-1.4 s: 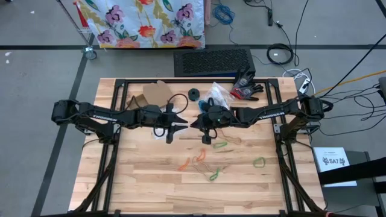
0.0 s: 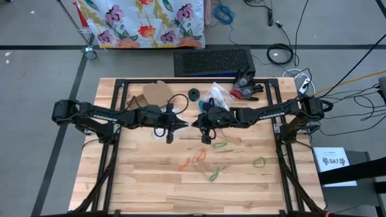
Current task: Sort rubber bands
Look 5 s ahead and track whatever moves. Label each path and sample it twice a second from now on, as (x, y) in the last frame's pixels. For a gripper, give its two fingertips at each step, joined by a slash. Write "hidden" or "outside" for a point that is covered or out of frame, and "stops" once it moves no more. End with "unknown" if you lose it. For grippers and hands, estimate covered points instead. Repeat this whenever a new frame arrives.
robot's right gripper: (192, 125)/(192, 125) (203, 123)/(203, 123) (196, 126)/(197, 123) (192, 126)/(193, 120) (192, 123)/(192, 123) (192, 123)/(192, 123) (192, 121)/(192, 121) (192, 122)/(192, 122) stops

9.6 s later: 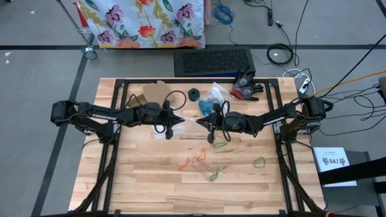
small clear plastic bag: (180, 122) (180, 122) (180, 122) (180, 123) (179, 122) (179, 122) (179, 122) (179, 122) (183, 123) (188, 125) (191, 126)

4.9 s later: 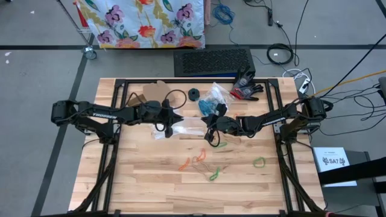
robot's left gripper: (183, 118)/(183, 119) (179, 121)/(180, 122) (180, 122)/(181, 123) (181, 122)/(181, 123) (181, 122)/(181, 123) (181, 122)/(181, 123) (184, 120)/(184, 121) (184, 117)/(185, 122) (189, 122)/(189, 128) (189, 119)/(190, 124) (190, 122)/(191, 127)
robot's right gripper: (202, 118)/(202, 118) (197, 122)/(198, 120) (187, 120)/(187, 116) (184, 120)/(184, 117) (184, 120)/(184, 117) (186, 122)/(186, 119) (190, 123)/(190, 122) (203, 123)/(203, 123) (203, 116)/(203, 116) (202, 123)/(202, 123) (191, 116)/(191, 116)

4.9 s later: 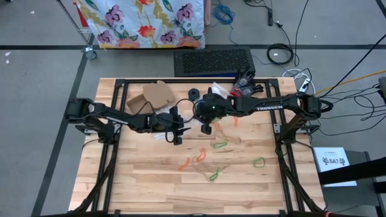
robot's left gripper: (190, 122)/(191, 128) (188, 116)/(189, 120) (189, 118)/(189, 122) (190, 114)/(190, 119) (187, 115)/(188, 119) (191, 120)/(191, 124) (194, 122)/(194, 126) (193, 121)/(193, 124) (194, 115)/(194, 118) (193, 119)/(193, 122) (193, 119)/(193, 122)
robot's right gripper: (193, 118)/(193, 118) (198, 118)/(198, 118) (201, 114)/(201, 114) (202, 118)/(202, 118) (196, 120)/(196, 120) (196, 118)/(196, 118) (193, 120)/(193, 120) stops

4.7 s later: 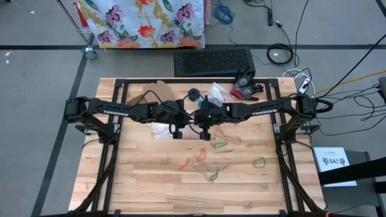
robot's left gripper: (192, 120)/(192, 123) (194, 118)/(194, 121) (191, 120)/(191, 123) (194, 121)/(194, 124) (192, 120)/(191, 123) (190, 120)/(190, 123) (192, 118)/(192, 121) (189, 119)/(189, 119) (183, 110)/(184, 110) (184, 111)/(185, 111) (187, 113)/(187, 114)
robot's right gripper: (194, 124)/(194, 124) (194, 122)/(194, 122) (193, 122)/(193, 122) (195, 123)/(195, 123) (193, 124)/(193, 124) (190, 124)/(190, 124) (190, 125)/(190, 125) (194, 117)/(194, 117) (191, 121)/(192, 117) (188, 121)/(188, 116) (192, 118)/(192, 114)

